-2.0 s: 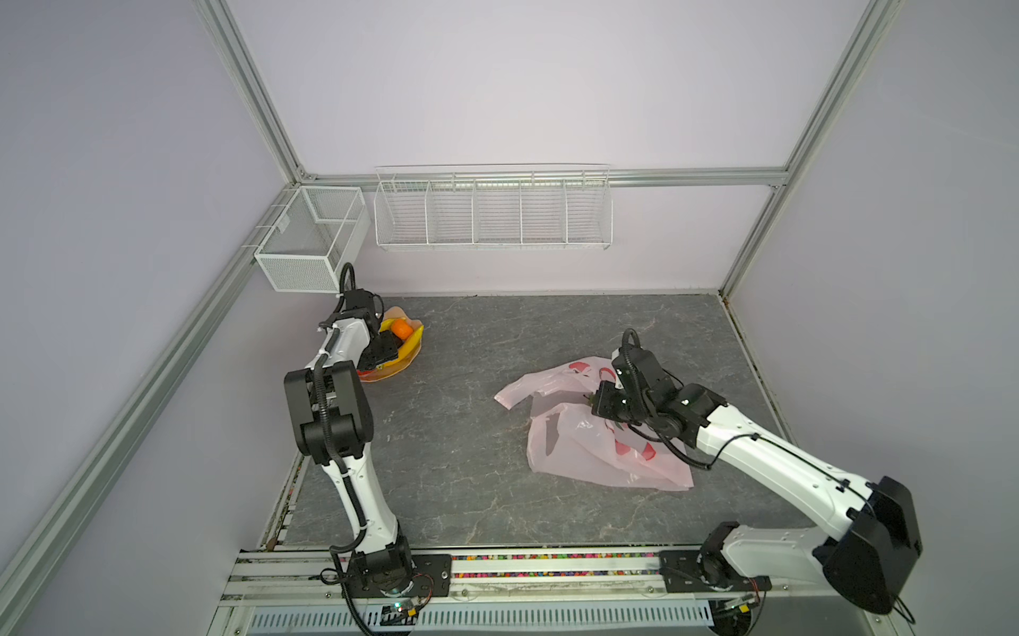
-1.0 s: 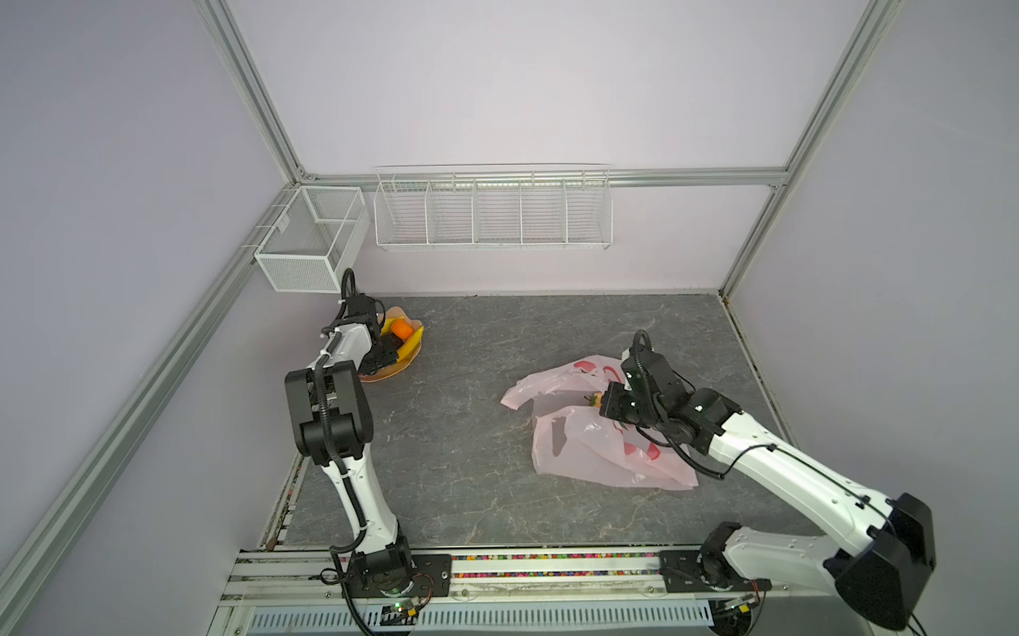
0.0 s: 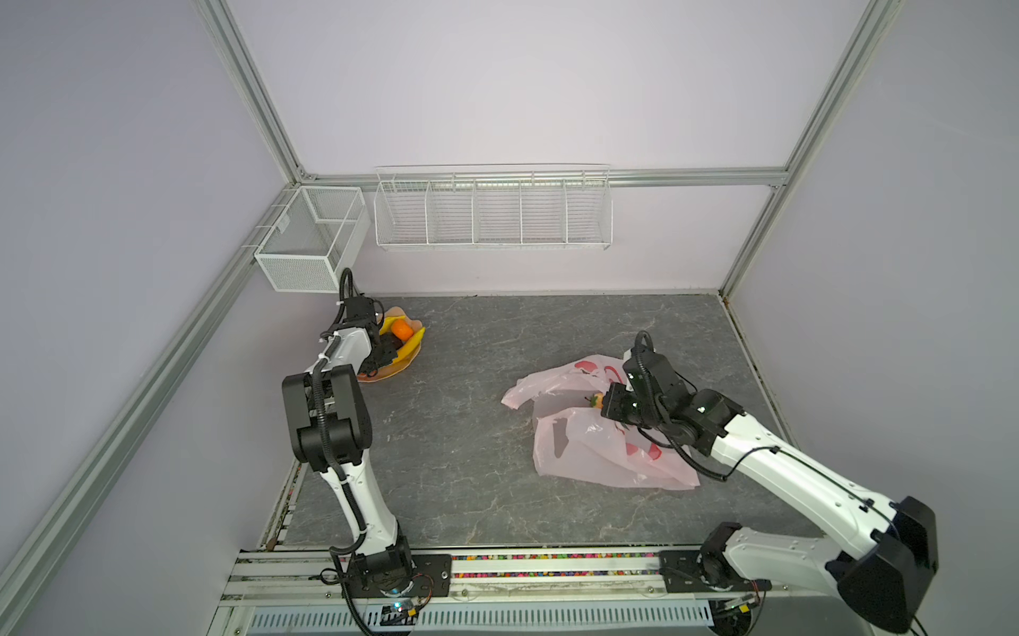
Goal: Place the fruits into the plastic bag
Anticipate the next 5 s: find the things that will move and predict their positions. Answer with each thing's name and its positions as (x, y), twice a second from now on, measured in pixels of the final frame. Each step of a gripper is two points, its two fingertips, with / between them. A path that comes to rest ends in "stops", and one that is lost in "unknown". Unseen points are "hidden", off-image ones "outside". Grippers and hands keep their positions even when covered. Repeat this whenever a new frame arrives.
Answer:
yellow banana: (385, 326) (387, 323) (422, 333) (469, 359) (502, 390) (527, 397) (570, 397) (602, 401) (611, 409) hidden (619, 432)
robot's left gripper: (375, 364)/(383, 360) (372, 368)/(380, 365) (385, 380)/(394, 377) (443, 401)/(452, 402) (465, 423)/(473, 426) (487, 421)/(494, 425) (534, 418)/(541, 422) (573, 414)/(580, 418) (581, 414)/(597, 422) (576, 406)/(601, 416) (560, 398)/(586, 406)

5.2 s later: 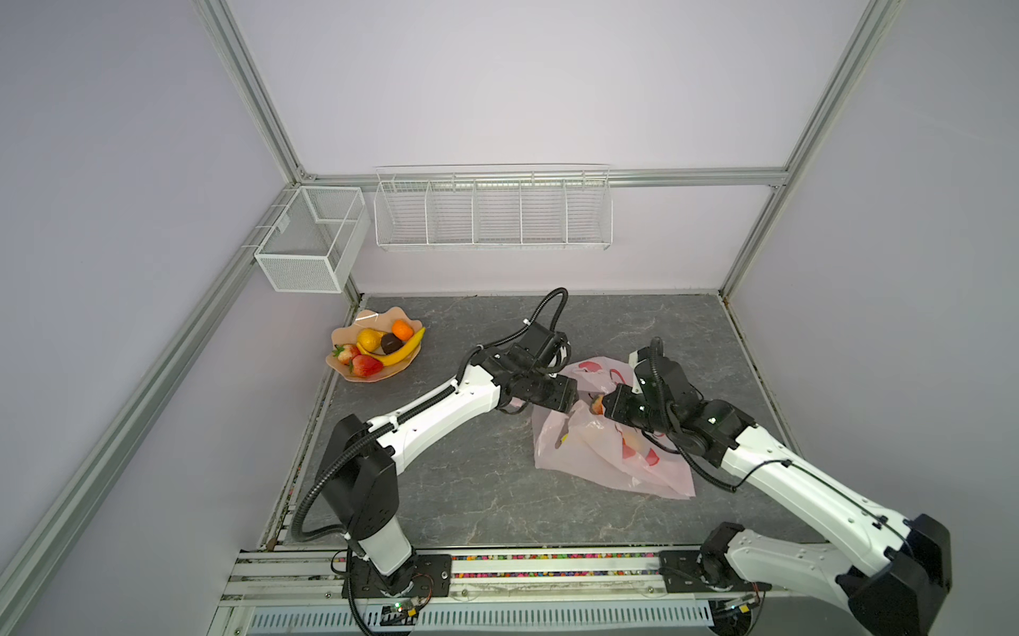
robot's left gripper: (550, 392)/(576, 400) (502, 383)/(531, 386) (409, 369)/(447, 359) (384, 353)/(419, 350) (401, 337)/(425, 340) (407, 340)/(427, 343) (410, 336)/(426, 338) (413, 335)/(421, 337) (414, 335)/(419, 336) (413, 337)/(424, 339) (411, 336)/(428, 339)

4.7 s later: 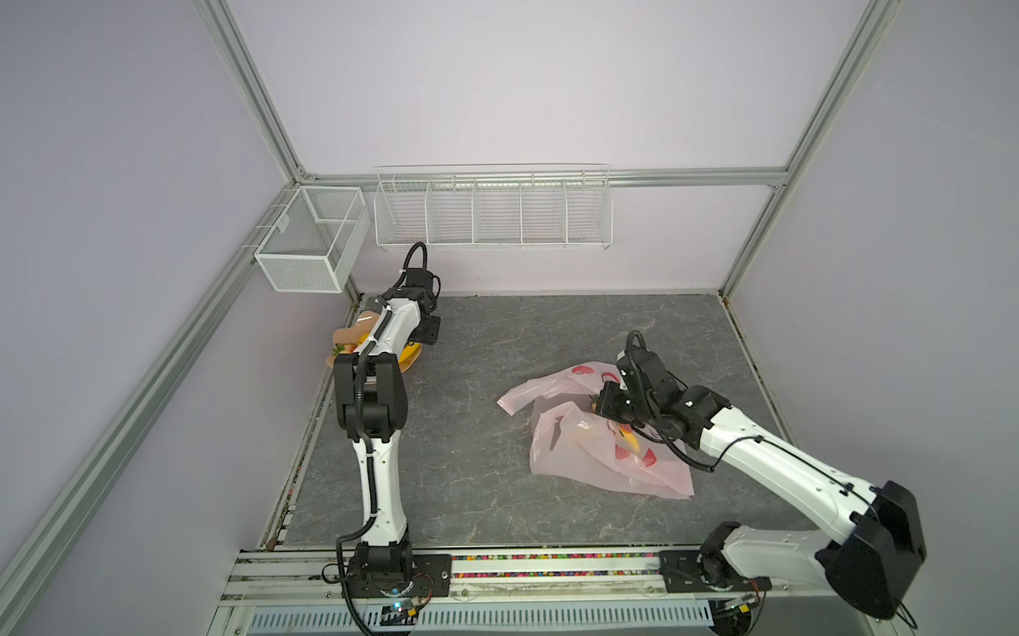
yellow banana: (401, 356) (401, 356) (401, 355) (401, 353) (402, 349) (414, 347) (451, 389) (495, 416) (532, 421) (559, 414) (574, 416)
robot's left gripper: (412, 337)/(428, 339) (410, 335)/(427, 337) (416, 335)/(424, 336) (416, 335)/(421, 336) (418, 321)/(422, 322) (432, 315)/(436, 316) (473, 349)/(477, 350) (518, 394)/(522, 394) (544, 383)/(547, 384) (566, 375)/(569, 375) (578, 383)/(581, 381)

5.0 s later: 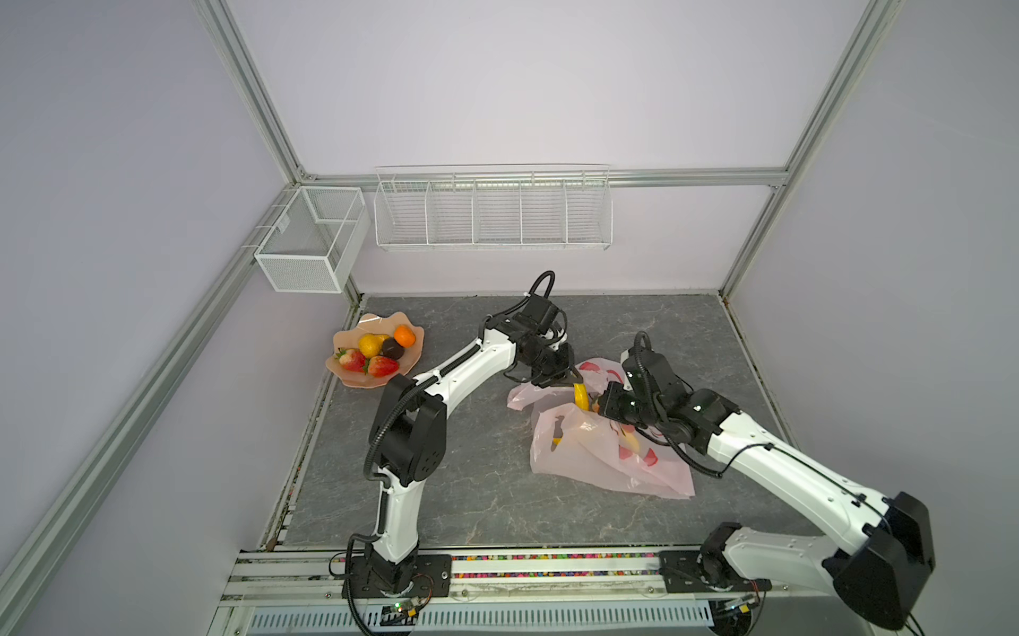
yellow banana: (575, 417) (592, 426) (596, 454) (597, 466) stops
robot's left gripper: (579, 383)/(582, 382) (595, 392)/(598, 390) (604, 400)/(611, 395) (584, 402)/(606, 390) (547, 382)/(573, 373) (445, 357)/(479, 343) (372, 363)/(410, 347) (365, 376)/(393, 359) (369, 380)/(393, 361) stops

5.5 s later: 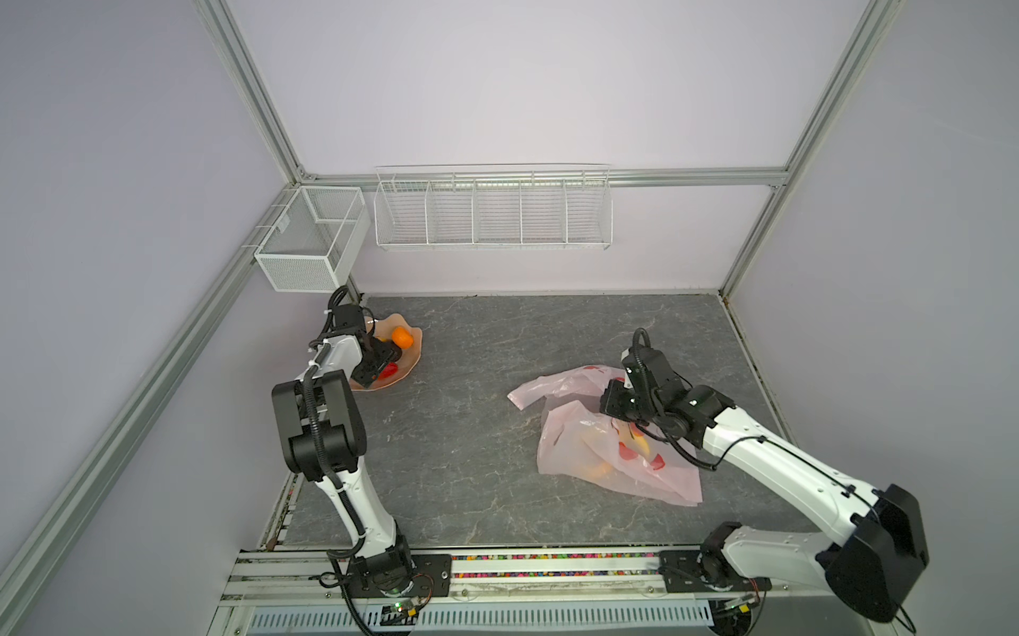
red mango-like fruit: (384, 369) (384, 372) (384, 374) hidden hidden (402, 384) (403, 382) (403, 383) (403, 379) (405, 372) (425, 369)
peach scalloped bowl: (374, 353) (373, 355) (374, 358) (379, 366) (386, 372) stops
robot's left gripper: (372, 378)/(388, 359) (372, 382)/(389, 364) (382, 388)/(398, 370) (397, 388)/(414, 371) (408, 394)/(426, 376) (391, 397)/(410, 375) (392, 395)/(408, 371) (392, 397)/(407, 375) (393, 390)/(405, 374) (391, 376)/(404, 363) (408, 372)/(421, 361)

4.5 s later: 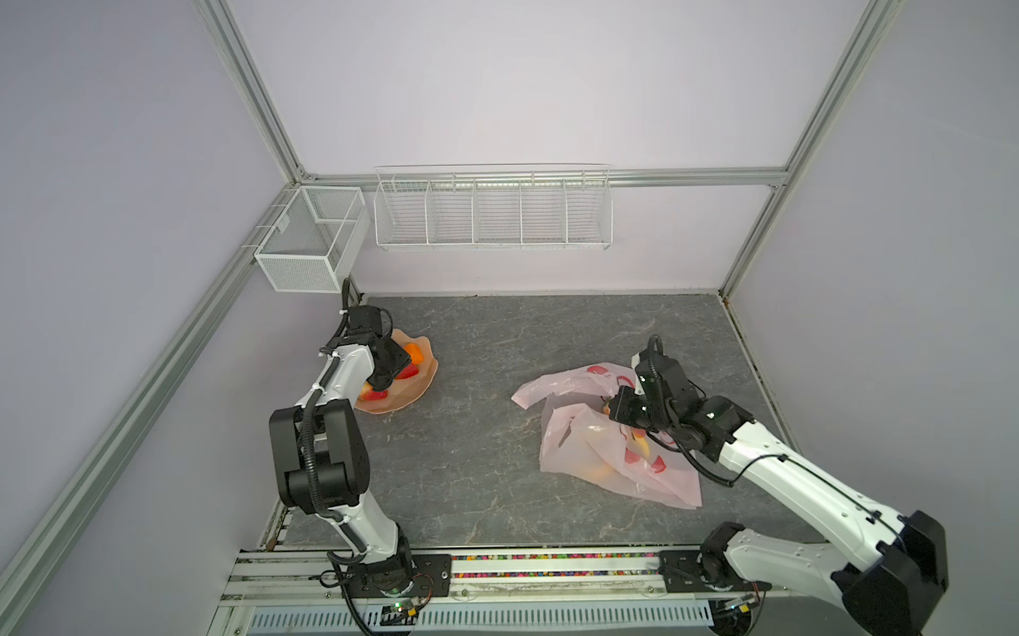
red mango-like fruit: (404, 372) (420, 369) (489, 375) (550, 375) (584, 396) (604, 409) (610, 412) hidden hidden hidden hidden
robot's left gripper: (391, 377)/(404, 363) (406, 372)/(419, 361) (471, 373)/(485, 368) (537, 367)/(551, 367) (572, 390)/(586, 393) (591, 409)/(604, 411) (609, 417)/(621, 418) (621, 421)/(640, 420) (593, 415)/(619, 413) (555, 396)/(583, 393) (512, 380)/(542, 373)

